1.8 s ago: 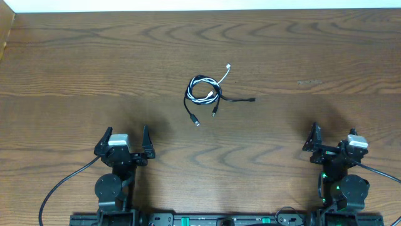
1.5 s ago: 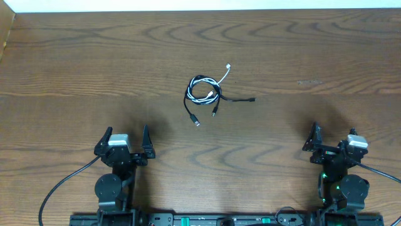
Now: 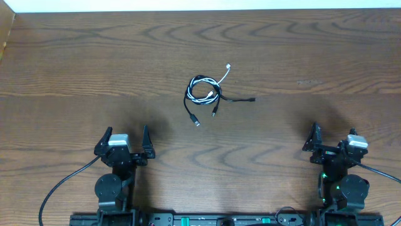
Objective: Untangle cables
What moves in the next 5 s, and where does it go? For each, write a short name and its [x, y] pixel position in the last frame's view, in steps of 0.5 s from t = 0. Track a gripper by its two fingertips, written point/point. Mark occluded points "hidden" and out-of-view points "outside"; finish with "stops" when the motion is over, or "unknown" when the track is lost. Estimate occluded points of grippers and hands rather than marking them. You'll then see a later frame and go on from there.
robot's left gripper: [115, 127]/[148, 127] [115, 127]/[148, 127] [115, 127]/[148, 127] [115, 128]/[148, 127] [115, 128]/[148, 127] [115, 128]/[148, 127] [115, 128]/[148, 127] [116, 125]/[150, 126] [105, 115]/[145, 120] [122, 90]/[157, 96] [139, 96]/[168, 91]
robot's right gripper: [315, 123]/[349, 129] [315, 123]/[349, 129] [315, 123]/[349, 129] [315, 123]/[349, 129] [315, 123]/[349, 129] [315, 123]/[349, 129] [315, 123]/[349, 129] [311, 122]/[345, 124] [311, 120]/[351, 115] [307, 86]/[344, 84] [288, 81]/[315, 83]

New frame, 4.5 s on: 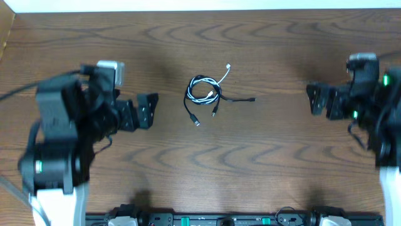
black cable: [207, 98] [207, 98] [207, 98] [207, 98] [207, 98] [207, 98] [207, 98] [207, 98] [204, 101] [200, 107] [200, 107]
white cable: [206, 89] [206, 89] [206, 89] [206, 89] [206, 89] [206, 89] [206, 89] [206, 89] [205, 93] [202, 100] [202, 100]
robot's left gripper: [122, 90]/[157, 96] [139, 96]/[168, 91] [141, 93]/[169, 87] [152, 93]/[158, 92] [151, 99]/[173, 92] [175, 100]/[176, 99] [177, 94]/[189, 91] [170, 89]/[184, 86] [170, 90]/[184, 86] [166, 86]/[181, 83] [173, 81]/[186, 79]
robot's right gripper: [307, 86]/[344, 84] [288, 81]/[315, 83] [284, 75]/[302, 76] [284, 74]/[309, 75] [259, 83]/[284, 79] [239, 96]/[239, 96] [223, 99]/[238, 96] [218, 97]/[236, 97] [215, 104]/[217, 104] [212, 118]/[217, 119] [221, 104]/[238, 105]

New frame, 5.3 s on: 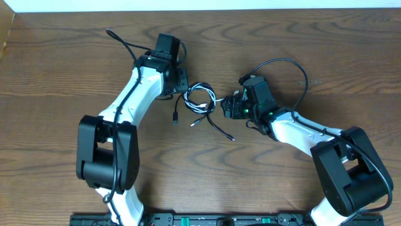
black cable: [200, 107] [200, 107] [200, 107] [204, 108] [208, 109] [210, 110] [210, 111] [210, 113] [212, 113] [216, 116] [217, 119]
white cable: [202, 100] [202, 100] [202, 100] [207, 101] [211, 102] [214, 102] [215, 105] [217, 107] [219, 108] [222, 112] [222, 115]
robot's left gripper: [172, 87]/[185, 85] [175, 94]/[186, 92] [178, 96]/[186, 94] [184, 96]/[192, 95] [191, 96]/[196, 96] [194, 98]/[202, 97] [193, 102]/[201, 101] [199, 103]/[200, 103] [207, 96]/[208, 96] [210, 96]/[211, 97] [212, 98]/[213, 98]
robot's right gripper: [221, 103]/[239, 104] [223, 103]/[239, 104] [224, 104]/[233, 104] [220, 101]/[227, 102] [223, 104]/[231, 104] [233, 97]/[242, 99] [233, 97]/[243, 98] [229, 98]/[235, 99] [241, 77]/[247, 78] [228, 91]/[231, 91] [236, 97]/[240, 98]

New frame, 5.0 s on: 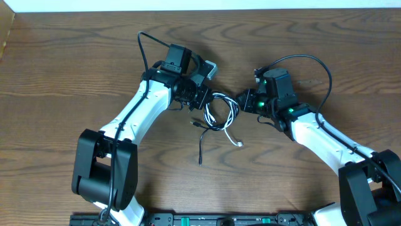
robot's right gripper: [236, 97]/[240, 98] [238, 101]/[243, 102] [229, 106]/[232, 107] [226, 109]/[226, 109] [236, 123]/[245, 126] [230, 135]/[247, 137] [232, 134]/[256, 131] [234, 141]/[249, 133] [241, 135]/[248, 131] [243, 127]/[243, 127] [234, 109]/[234, 109]

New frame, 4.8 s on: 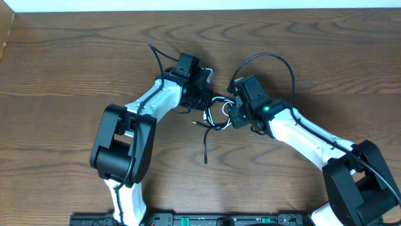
black cable: [216, 120] [219, 121] [220, 122] [221, 122] [223, 123] [224, 126] [225, 127] [225, 126] [224, 125] [222, 125] [221, 124]
white cable: [222, 113] [228, 116] [229, 117] [230, 119] [233, 121] [234, 126] [235, 127] [234, 127] [234, 126] [231, 124] [230, 123]
robot's left gripper: [212, 104]/[213, 104] [221, 104]/[222, 104] [222, 104]/[223, 104] [222, 104]/[223, 104] [224, 106]/[225, 106] [232, 110]/[232, 110] [228, 109]/[233, 113] [220, 108]/[229, 114] [221, 109]/[230, 115] [214, 110]/[222, 114] [218, 106]/[222, 109]
robot's right gripper: [234, 111]/[234, 111] [233, 110]/[233, 110] [224, 116]/[225, 116] [219, 115]/[231, 112] [250, 110]/[259, 110] [246, 117]/[253, 116] [254, 114]/[263, 114] [253, 112]/[261, 113] [253, 112]/[261, 112] [253, 110]/[261, 110] [253, 107]/[262, 107]

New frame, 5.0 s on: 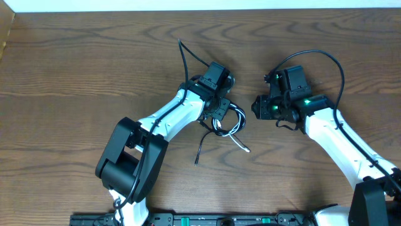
black cable: [221, 124] [222, 124] [219, 121] [213, 116] [211, 115] [210, 114] [216, 119] [219, 121] [220, 123] stops
white cable: [230, 123] [231, 122] [227, 118] [220, 111] [218, 109] [216, 107] [222, 111] [226, 114] [227, 115] stops
robot's left gripper: [218, 106]/[222, 109] [219, 108]/[223, 110] [213, 111]/[214, 111] [208, 100]/[208, 100] [206, 100]/[206, 100] [205, 100]/[206, 100] [214, 105]/[215, 106] [218, 107]/[218, 108] stops
robot's right gripper: [253, 107]/[262, 107] [252, 104]/[262, 105] [251, 109]/[256, 109] [238, 109]/[246, 109] [220, 123]/[229, 119] [219, 125]/[219, 125] [217, 100]/[217, 100] [215, 97]/[215, 97] [224, 114]/[224, 114] [225, 112]/[233, 110] [229, 102]/[229, 102]

